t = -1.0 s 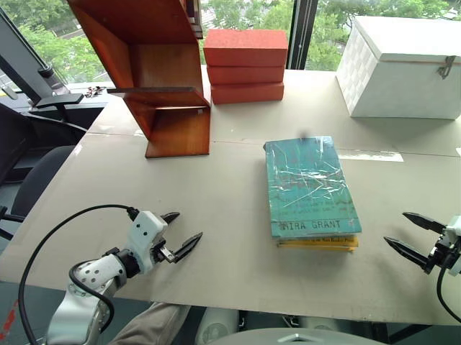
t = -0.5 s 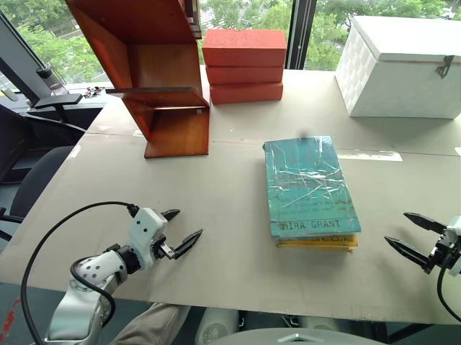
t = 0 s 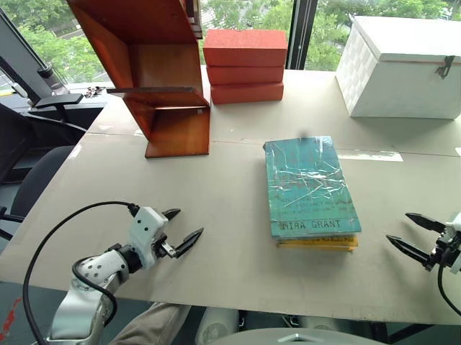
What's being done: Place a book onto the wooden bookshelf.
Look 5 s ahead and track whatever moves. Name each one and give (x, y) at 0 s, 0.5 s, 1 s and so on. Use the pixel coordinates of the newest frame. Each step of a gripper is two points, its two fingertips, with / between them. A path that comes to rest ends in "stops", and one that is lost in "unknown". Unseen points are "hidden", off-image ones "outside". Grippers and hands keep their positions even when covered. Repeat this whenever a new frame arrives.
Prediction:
teal paperback book: (307, 185) (307, 185) (298, 184) (287, 183) (288, 183) (289, 183) (275, 120) (251, 14) (191, 54) (164, 72) (163, 74)
left gripper: (181, 209)/(204, 228) (205, 184)/(218, 215) (206, 182)/(214, 216) (205, 183)/(212, 218) (234, 187)/(239, 203) (262, 190)/(266, 188) (254, 129)/(253, 118) (231, 27)/(225, 4) (169, 63)/(165, 48) (133, 78)/(126, 63) (114, 85)/(93, 50)
right gripper: (405, 214)/(385, 235) (385, 182)/(382, 185) (355, 177)/(353, 181) (326, 180)/(325, 183) (347, 179)/(342, 198) (368, 179)/(358, 213) (374, 147)/(363, 180) (377, 94)/(364, 119) (366, 87)/(357, 111) (362, 86)/(355, 109) (369, 98)/(362, 118)

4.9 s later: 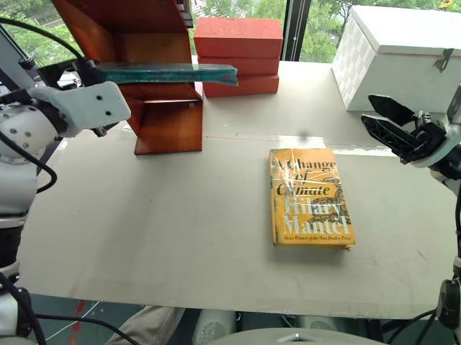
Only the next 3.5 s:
left gripper: (119, 88)/(101, 61) (94, 72)/(61, 7) (216, 111)/(228, 119) (269, 102)/(275, 100) (248, 81)/(253, 80) (240, 104)/(254, 111) (232, 127)/(255, 141) (220, 152)/(242, 165)
right gripper: (368, 96)/(361, 116) (373, 103)/(364, 124) (383, 103)/(372, 127) (389, 98)/(376, 124) (386, 101)/(377, 128) (384, 119)/(373, 145) (382, 137)/(368, 161) (381, 157)/(365, 180)

